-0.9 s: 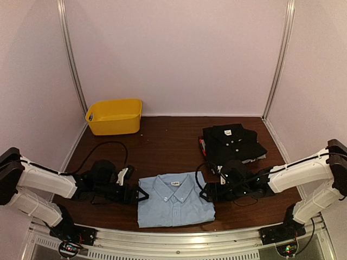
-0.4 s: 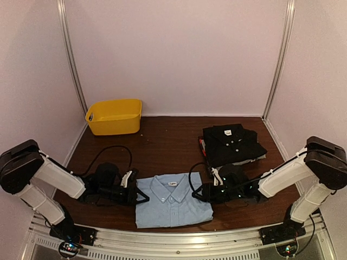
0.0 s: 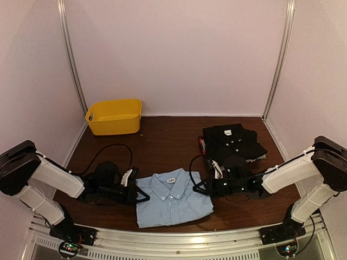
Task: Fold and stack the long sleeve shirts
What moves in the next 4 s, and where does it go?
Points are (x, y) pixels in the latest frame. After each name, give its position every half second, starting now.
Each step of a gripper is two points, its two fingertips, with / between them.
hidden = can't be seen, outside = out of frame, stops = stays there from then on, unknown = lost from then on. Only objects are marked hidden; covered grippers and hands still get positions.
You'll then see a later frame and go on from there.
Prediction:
folded light blue shirt: (173, 199) (199, 147) (236, 141) stops
robot's left gripper: (146, 199)/(149, 198) (140, 174)/(150, 174) (138, 177)/(148, 178) (139, 179)/(149, 180) (139, 178)/(150, 179) (136, 171)/(148, 173) (133, 169)/(147, 172) (123, 157)/(141, 159) (94, 131)/(112, 128)
robot's right gripper: (193, 189)/(194, 189) (209, 131)/(210, 131) (256, 134)/(256, 134) (253, 134)/(254, 134) (251, 131)/(259, 132) (245, 125)/(259, 125) (237, 149)/(250, 149) (242, 130)/(260, 132) (254, 125)/(273, 128)

